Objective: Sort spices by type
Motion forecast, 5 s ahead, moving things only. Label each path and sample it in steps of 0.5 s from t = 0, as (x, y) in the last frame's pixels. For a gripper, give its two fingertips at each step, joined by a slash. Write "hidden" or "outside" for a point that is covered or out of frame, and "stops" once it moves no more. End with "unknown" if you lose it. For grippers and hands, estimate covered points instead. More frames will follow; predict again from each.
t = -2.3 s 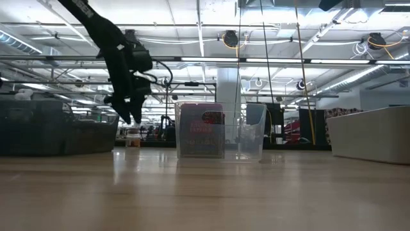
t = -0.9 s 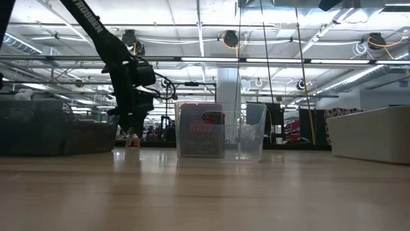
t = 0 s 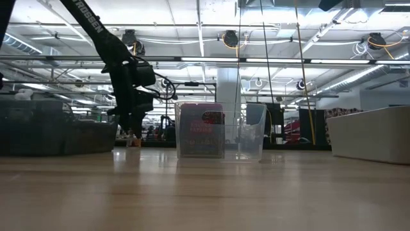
small jar of orange spice: (133, 138) (112, 119) (91, 101) (71, 91) (62, 109) hidden hidden hidden hidden hidden hidden
robot's left gripper: (132, 137)/(138, 138) (128, 120)/(133, 119) (101, 86)/(104, 82) (73, 91)/(74, 84) (61, 111)/(60, 107) (65, 121)/(63, 118) (69, 130)/(69, 129) (71, 132)/(71, 132) (73, 128)/(73, 127) (89, 96)/(89, 90) (132, 95)/(130, 90)
robot's right gripper: outside/(322, 9) outside/(322, 9) outside/(322, 9) outside/(322, 9) outside/(322, 8) outside/(321, 8) outside/(321, 8) outside/(321, 8) outside/(322, 8) outside/(299, 19) outside/(272, 19)

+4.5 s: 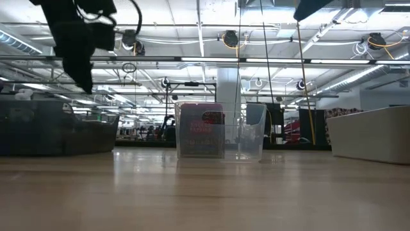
robot's left gripper: (89, 96)/(89, 90) (132, 95)/(130, 90) (127, 128)/(119, 130) (110, 131)/(103, 134) (153, 79)/(149, 74) (147, 19)/(140, 6) (142, 27)/(133, 15) (132, 42)/(122, 31) (123, 54)/(116, 44) (123, 58)/(118, 46) (123, 61)/(120, 50)
robot's right gripper: outside/(299, 19) outside/(272, 19) outside/(272, 19) outside/(272, 19) (251, 12)/(249, 26) outside (275, 22)/(274, 30) (287, 60)/(287, 60) (309, 98)/(309, 98) (313, 100)/(313, 100) (313, 100)/(313, 100)

